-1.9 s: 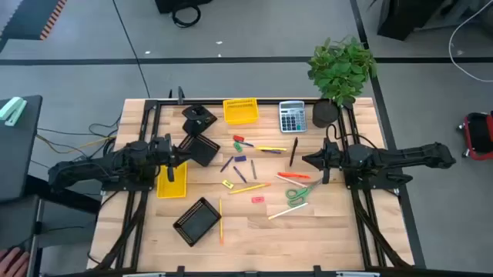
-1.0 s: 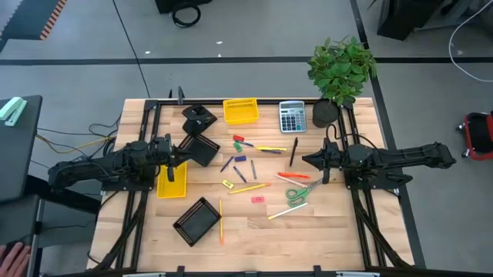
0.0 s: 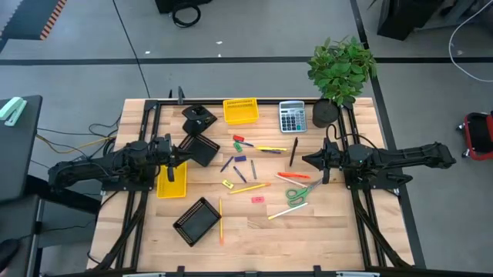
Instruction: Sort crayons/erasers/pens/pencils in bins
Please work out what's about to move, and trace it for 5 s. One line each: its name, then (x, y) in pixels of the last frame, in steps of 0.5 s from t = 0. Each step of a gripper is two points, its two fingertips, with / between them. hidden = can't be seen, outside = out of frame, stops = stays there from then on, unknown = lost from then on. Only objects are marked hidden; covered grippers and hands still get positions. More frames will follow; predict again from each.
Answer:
robot's left gripper: (194, 153)/(194, 155) (194, 153)/(194, 155) (194, 153)/(194, 156) (194, 154)/(194, 155) (190, 138)/(190, 139) (218, 142)/(219, 144) (233, 143)/(233, 144) (232, 148)/(233, 150) (227, 149)/(229, 152) (214, 147)/(215, 149) (201, 149)/(202, 151)
robot's right gripper: (302, 158)/(302, 158) (302, 158)/(302, 158) (302, 158)/(302, 158) (302, 158)/(302, 157) (302, 157)/(302, 157) (305, 145)/(305, 145) (338, 101)/(338, 101) (297, 119)/(297, 118) (272, 157)/(274, 153) (267, 159)/(268, 154) (267, 158)/(269, 154)

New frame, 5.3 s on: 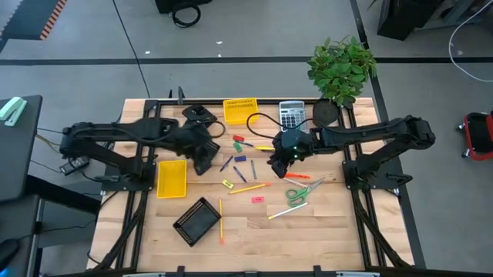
robot's left gripper: (209, 151)/(212, 156) (225, 149)/(230, 156) (228, 149)/(234, 155) (228, 149)/(233, 155) (227, 150)/(232, 156) (226, 159)/(230, 165) (227, 161)/(231, 167) (228, 164)/(231, 168) (231, 166)/(231, 167) (239, 158)/(240, 158) (216, 148)/(216, 149)
robot's right gripper: (268, 163)/(270, 159) (292, 164)/(294, 160) (297, 159)/(299, 155) (298, 168)/(302, 165) (298, 165)/(302, 163) (299, 167)/(302, 164) (300, 171)/(303, 167) (301, 169)/(303, 165) (300, 166)/(302, 162) (299, 161)/(302, 157) (299, 160)/(302, 156)

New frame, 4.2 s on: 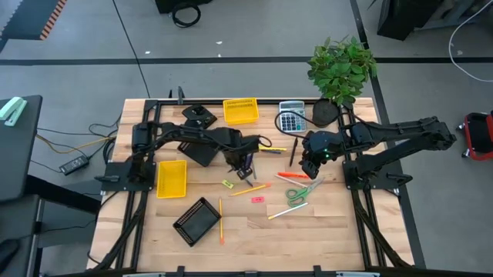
blue crayon: (235, 165) hidden hidden hidden (204, 152) (204, 152) (204, 152) hidden hidden hidden hidden
robot's left gripper: (239, 164)/(240, 165) (229, 153)/(230, 155) (206, 149)/(207, 150) (205, 148)/(206, 150) (207, 147)/(209, 152) (228, 138)/(230, 146) (241, 159)/(241, 167) (235, 172)/(233, 178) (235, 175)/(231, 185) (231, 180)/(226, 188) (230, 179)/(227, 185)
robot's right gripper: (299, 164)/(302, 159) (299, 161)/(302, 156) (299, 157)/(302, 152) (299, 153)/(302, 148) (299, 148)/(302, 144) (299, 145)/(303, 141) stops

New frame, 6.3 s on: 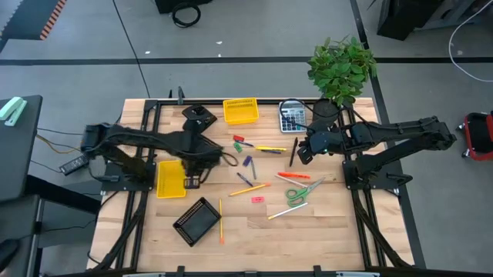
robot's left gripper: (195, 168)/(195, 171) (172, 171)/(174, 174) (172, 167)/(178, 173) (211, 142)/(216, 150) (243, 153)/(241, 161) (245, 171)/(241, 178) (245, 172)/(241, 179) (243, 172)/(240, 178) (241, 176)/(241, 176) (241, 176)/(240, 178) (241, 176)/(239, 180)
robot's right gripper: (300, 143)/(305, 139) (300, 143)/(305, 140) (300, 144)/(305, 141) (300, 151)/(304, 148) (306, 171)/(310, 168) (312, 185)/(315, 182) (320, 198)/(323, 194) (319, 194)/(322, 190) (320, 191)/(321, 189) stops

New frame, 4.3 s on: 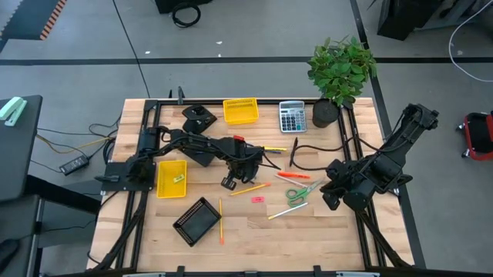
dark blue crayon: (246, 179) (245, 180) (243, 177) (241, 174) (229, 157) (215, 148) (207, 146) stops
robot's left gripper: (241, 175)/(240, 176) (242, 176)/(239, 180) (240, 179)/(239, 181) (235, 176)/(234, 177) (223, 154)/(223, 155) (209, 143)/(209, 144) (203, 144)/(204, 145) (199, 141)/(200, 146) (210, 133)/(212, 138) (207, 140)/(208, 143) (205, 136)/(205, 137)
robot's right gripper: (321, 190)/(322, 189) (322, 191)/(323, 190) (322, 190)/(323, 189) (323, 187)/(324, 186) (318, 179)/(320, 178) (317, 172)/(318, 172) (314, 163)/(316, 162) (302, 157)/(304, 155) (284, 153)/(286, 151) (279, 169)/(282, 166) (285, 186)/(286, 182)

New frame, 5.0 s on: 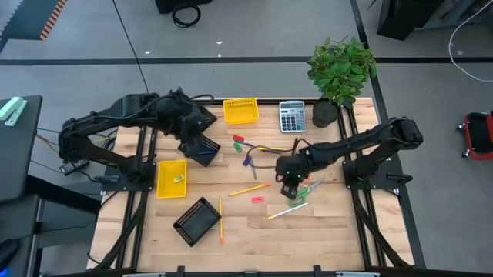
robot's left gripper: (205, 136)/(205, 137) (222, 131)/(222, 132) (222, 132)/(222, 132) (213, 131)/(213, 132) (230, 131)/(230, 132) (246, 159)/(247, 162) (258, 172)/(258, 177) (270, 183)/(270, 189) (270, 178)/(271, 186) (268, 178)/(270, 185) (267, 181)/(268, 188)
robot's right gripper: (285, 186)/(286, 182) (281, 180)/(282, 176) (287, 163)/(287, 159) (287, 162)/(287, 158) (296, 169)/(297, 167) (297, 174)/(298, 172) (298, 177)/(299, 175) (301, 170)/(303, 168) stops

